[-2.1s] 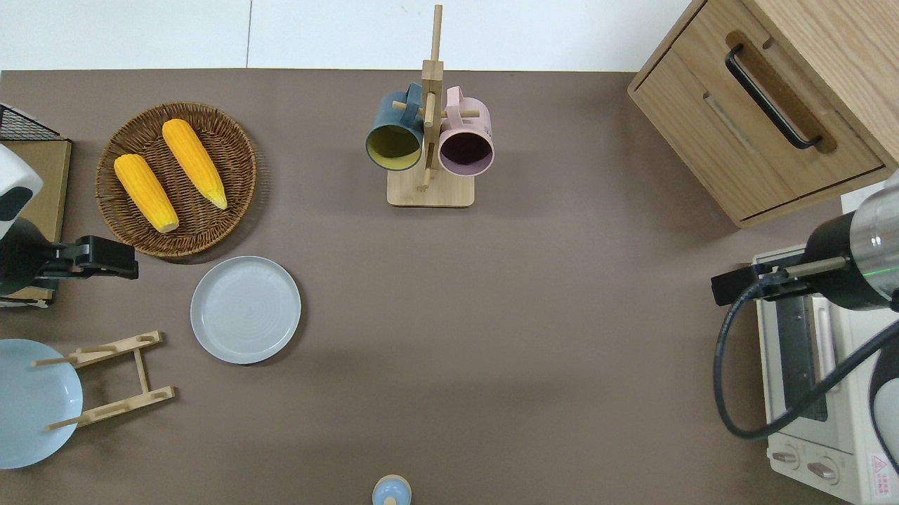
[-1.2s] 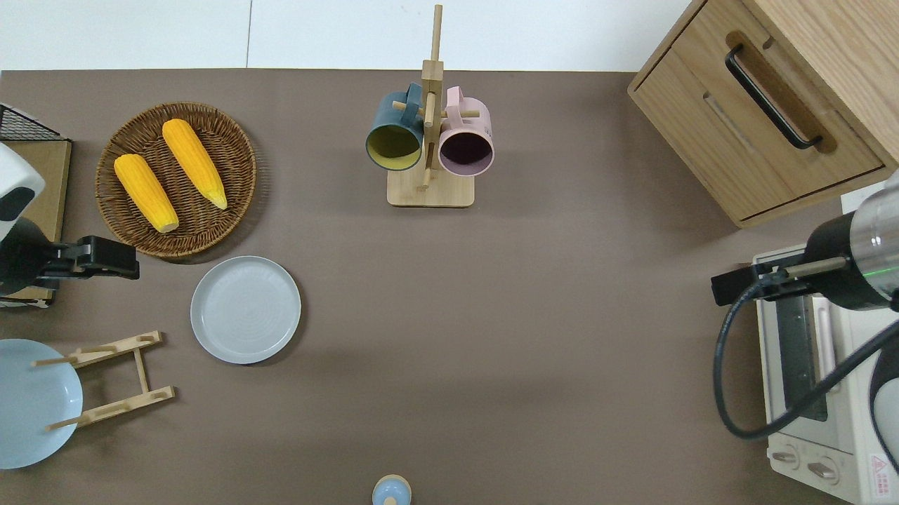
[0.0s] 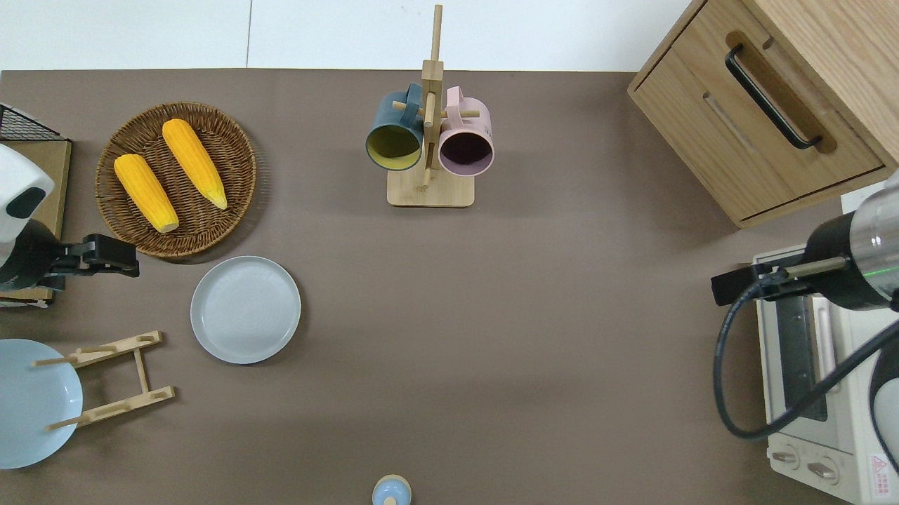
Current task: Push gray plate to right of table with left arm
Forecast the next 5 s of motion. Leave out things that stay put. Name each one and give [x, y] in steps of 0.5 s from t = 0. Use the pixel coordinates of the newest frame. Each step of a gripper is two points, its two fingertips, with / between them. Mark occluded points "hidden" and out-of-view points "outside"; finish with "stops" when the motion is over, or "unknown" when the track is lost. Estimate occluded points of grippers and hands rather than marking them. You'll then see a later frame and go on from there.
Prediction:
robot's left gripper: [135, 271]/[65, 284] [130, 267]/[62, 281] [159, 275]/[98, 288] [195, 304]/[141, 315] [221, 323]/[170, 333] [223, 328]/[173, 338] [218, 330]/[189, 335] [206, 329]/[201, 330] stops

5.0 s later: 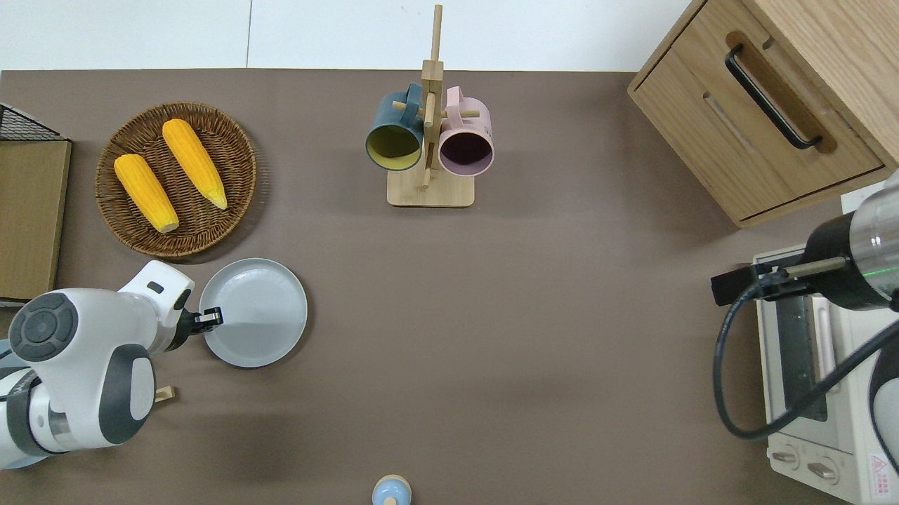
gray plate: [253, 313] [290, 306] [329, 306] [373, 311] [414, 319] [451, 325] [470, 328] [480, 329] [487, 330] stops
robot's left gripper: [209, 326]/[207, 326] [246, 322]/[244, 323] [290, 326]/[288, 327] [329, 332]/[327, 333] [372, 343]/[370, 344] [409, 352]/[408, 353] [443, 358]/[441, 359] [454, 357]/[436, 370] [464, 349]/[423, 376] [451, 341]/[404, 368] [371, 332]/[312, 355]

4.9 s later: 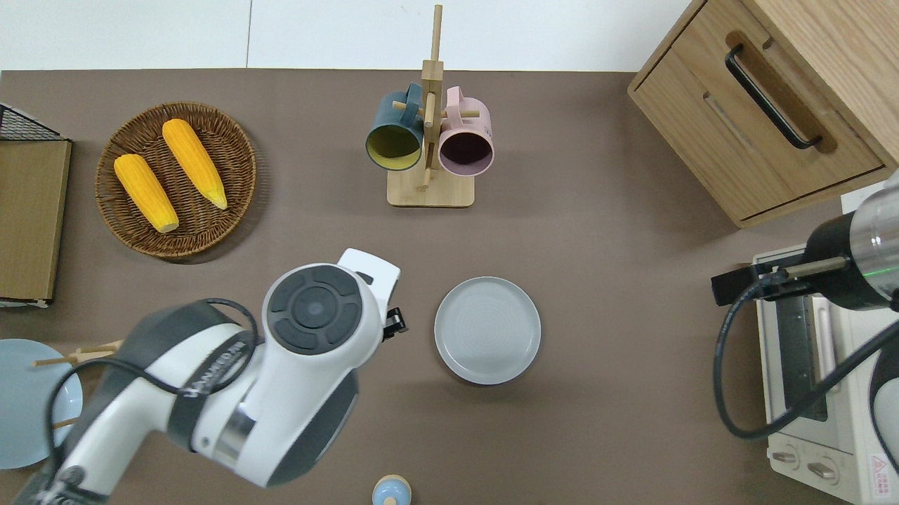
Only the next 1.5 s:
robot's left gripper: [385, 334]/[328, 357] [279, 315]/[210, 333] [192, 308]/[114, 321] [163, 306]/[85, 317]

